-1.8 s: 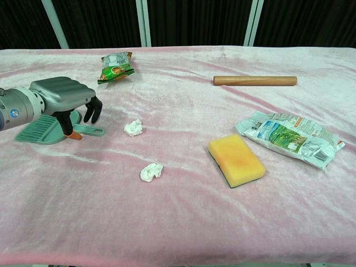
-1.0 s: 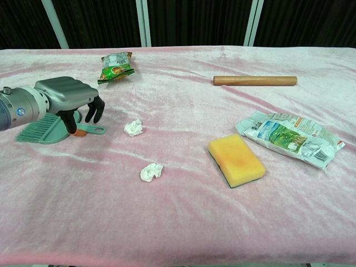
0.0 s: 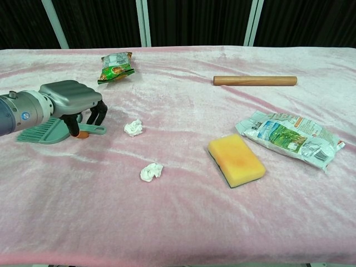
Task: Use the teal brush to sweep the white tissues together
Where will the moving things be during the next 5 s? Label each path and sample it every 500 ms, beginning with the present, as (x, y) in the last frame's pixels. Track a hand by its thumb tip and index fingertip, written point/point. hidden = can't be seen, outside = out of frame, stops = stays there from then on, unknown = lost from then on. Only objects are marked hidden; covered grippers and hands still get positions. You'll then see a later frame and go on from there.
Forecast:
teal brush: (57, 127) (57, 115) (66, 106) (95, 101) (125, 107) (144, 109) (150, 89) (180, 102) (190, 126) (181, 149) (160, 151)
crumpled white tissue: (133, 128) (133, 128) (133, 128) (133, 128) (135, 128) (140, 129) (130, 131) stops
five-fingered robot hand: (88, 135)/(97, 125) (86, 119)/(94, 108) (90, 100)/(94, 88) (112, 84)/(113, 74) (143, 91)/(144, 81) (164, 93)/(165, 82) (166, 57)/(166, 47) (195, 60)/(196, 53) (203, 88)/(205, 82) (191, 121)/(194, 112) (156, 123)/(161, 114)

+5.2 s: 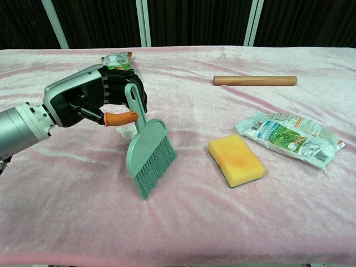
teal brush: (149, 146) (142, 139) (131, 106) (125, 94) (115, 87) (100, 81) (92, 91) (129, 103) (148, 97) (180, 90) (190, 131)
crumpled white tissue: (127, 132) (127, 132) (127, 132) (127, 132) (127, 132) (127, 132) (129, 133) (136, 136) (179, 155) (189, 159) (189, 159)
crumpled white tissue: hidden hidden (141, 148) (142, 149) (142, 149) (142, 149) (142, 149) (142, 149) (162, 172) (167, 178) (167, 178)
five-fingered robot hand: (137, 116)/(143, 108) (118, 111)/(119, 101) (107, 73)/(96, 70) (106, 62)/(92, 58) (102, 58)/(89, 54) (94, 60)/(82, 56) (94, 72)/(83, 67) (132, 74)/(120, 69) (143, 57)/(129, 52) (157, 34)/(139, 27) (167, 67)/(148, 59)

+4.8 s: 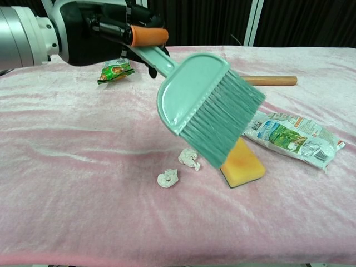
teal brush: (200, 100) (176, 177) (171, 186) (159, 161) (142, 133) (130, 97) (149, 101) (148, 135) (127, 129) (116, 101) (77, 81)
crumpled white tissue: (189, 159) hidden (189, 159) (183, 151) (174, 143) (156, 142) (149, 147) hidden hidden hidden (132, 122)
crumpled white tissue: (167, 178) hidden hidden hidden hidden (132, 144) (130, 140) hidden hidden hidden (118, 130)
five-fingered robot hand: (167, 36)/(148, 28) (165, 113)/(149, 106) (169, 135)/(152, 129) (155, 114)/(141, 109) (139, 89)/(126, 85) (128, 49)/(113, 45) (140, 46)/(124, 42) (140, 85)/(125, 80) (118, 85)/(103, 82) (108, 54)/(93, 51) (76, 37)/(60, 33)

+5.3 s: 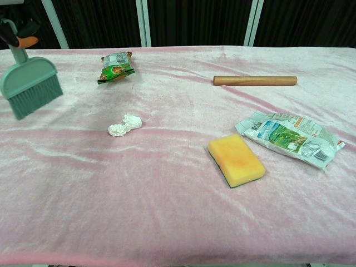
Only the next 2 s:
teal brush: (28, 77) (16, 95) (39, 104) (62, 127) (62, 127)
five-fingered robot hand: (37, 39)/(22, 34) (31, 67)/(19, 62) (53, 75)/(49, 64) (62, 85)/(86, 50) outside

